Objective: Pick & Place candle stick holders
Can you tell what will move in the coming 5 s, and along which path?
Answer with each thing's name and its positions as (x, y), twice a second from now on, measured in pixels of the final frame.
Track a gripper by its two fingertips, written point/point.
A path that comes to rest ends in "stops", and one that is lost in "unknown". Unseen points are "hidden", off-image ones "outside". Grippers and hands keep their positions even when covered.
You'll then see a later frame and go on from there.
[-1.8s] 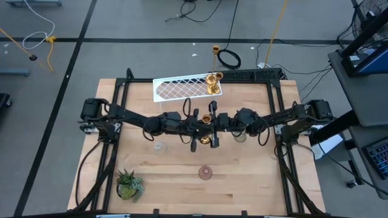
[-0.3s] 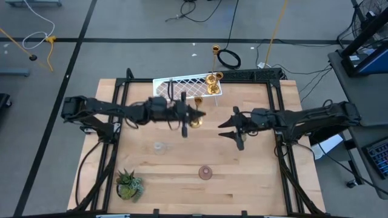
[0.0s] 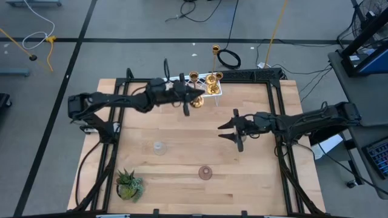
medium gold candlestick holder: (196, 91) (199, 75) stops
robot's left gripper: (205, 92)/(205, 92) (207, 76)/(207, 76) (210, 75)/(210, 75) (210, 75)/(210, 76) (205, 73)/(208, 79) (193, 74)/(196, 82) (173, 92)/(175, 99) (163, 113)/(163, 119) (163, 133)/(163, 139) (164, 137)/(163, 142) (159, 135)/(159, 145)
robot's right gripper: (218, 135)/(218, 128) (224, 136)/(223, 129) (226, 136)/(226, 129) (226, 136)/(226, 130) (226, 136)/(226, 130) (226, 136)/(225, 130) (226, 136)/(226, 130) (227, 133)/(227, 126) (225, 131)/(225, 124) (219, 134)/(219, 125) (219, 134)/(219, 124)

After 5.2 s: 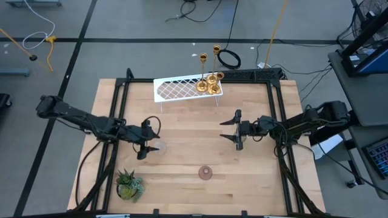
clear glass candle holder: (159, 148) (160, 147) (162, 143) (165, 129) (167, 106) (163, 91) (161, 88) stops
robot's left gripper: (160, 138)/(159, 149) (161, 140)/(161, 150) (163, 142)/(163, 147) (171, 124)/(172, 129) (168, 91)/(171, 96) (164, 83)/(168, 86) (161, 80)/(167, 85) (159, 79)/(166, 84) (155, 75)/(163, 82) (172, 107)/(174, 118) (191, 139)/(190, 151)

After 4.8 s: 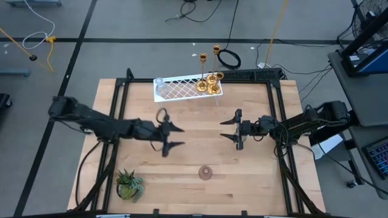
pink glass candle holder: (206, 173) (206, 173) (206, 173) (206, 172) (208, 154) (194, 122) (185, 101) (180, 92) (176, 84) (175, 84) hidden
robot's left gripper: (185, 131)/(185, 142) (202, 154)/(198, 167) (212, 169)/(205, 180) (210, 170)/(207, 175) (214, 153)/(213, 159) (197, 117)/(198, 124) (190, 91)/(193, 97) (183, 80)/(187, 85) (177, 77)/(183, 82) (175, 75)/(181, 81) (171, 76)/(177, 82)

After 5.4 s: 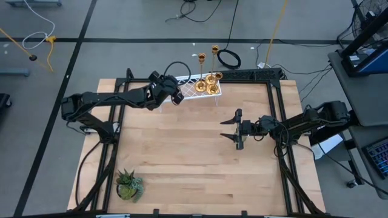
grey-green glass candle holder: (240, 135) (240, 135) (240, 135) (240, 135) (240, 135) (241, 134) (242, 133) (242, 133) (241, 129) (221, 121) (197, 111)
robot's left gripper: (170, 77)/(176, 82) (169, 76)/(175, 82) (168, 76)/(175, 83) (166, 77)/(175, 88) (163, 82)/(173, 95) (164, 83)/(173, 96) (164, 84)/(173, 96) (164, 84)/(174, 97) (165, 83)/(174, 96) (165, 83)/(174, 96) (159, 80)/(169, 92)
robot's right gripper: (220, 133)/(220, 123) (220, 134)/(219, 124) (223, 137)/(223, 128) (231, 132)/(232, 123) (235, 136)/(236, 128) (235, 131)/(237, 123) (236, 130)/(239, 122) (239, 130)/(241, 125) (234, 128)/(236, 123) (218, 122)/(220, 117) (192, 107)/(196, 102)

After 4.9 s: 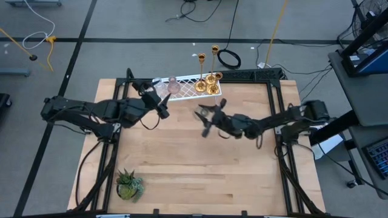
grey-green glass candle holder: (201, 114) (192, 97) (191, 89) (193, 86) (190, 85) stops
robot's left gripper: (161, 81)/(171, 93) (152, 78)/(163, 90) (148, 77)/(160, 88) stops
robot's right gripper: (196, 111)/(199, 106) (183, 92)/(187, 87) (185, 81)/(190, 76) (186, 78)/(190, 74) (183, 78)/(187, 74) (181, 77)/(185, 73) (181, 77)/(185, 73) (179, 79)/(186, 72) (180, 79)/(187, 72) (179, 78)/(186, 70) (178, 76)/(186, 69)

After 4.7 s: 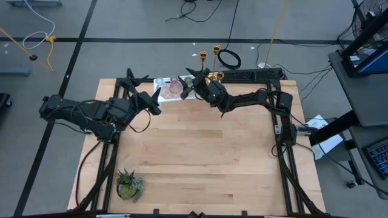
robot's left gripper: (149, 75)/(160, 87) (146, 75)/(158, 87) (136, 77)/(150, 87) (136, 90)/(142, 95) (144, 122)/(144, 122) (149, 131)/(149, 131) (153, 127)/(153, 127) (155, 126)/(155, 126) (155, 124)/(155, 126) (155, 124)/(155, 126) (155, 128)/(155, 130)
robot's right gripper: (179, 76)/(187, 69) (177, 78)/(185, 70) (178, 80)/(186, 72) (193, 104)/(196, 97) (229, 118)/(229, 118) (239, 128)/(239, 128) (241, 130)/(241, 130) (241, 130)/(241, 130) (240, 131)/(240, 131) (239, 134)/(239, 134) (239, 134)/(239, 134)

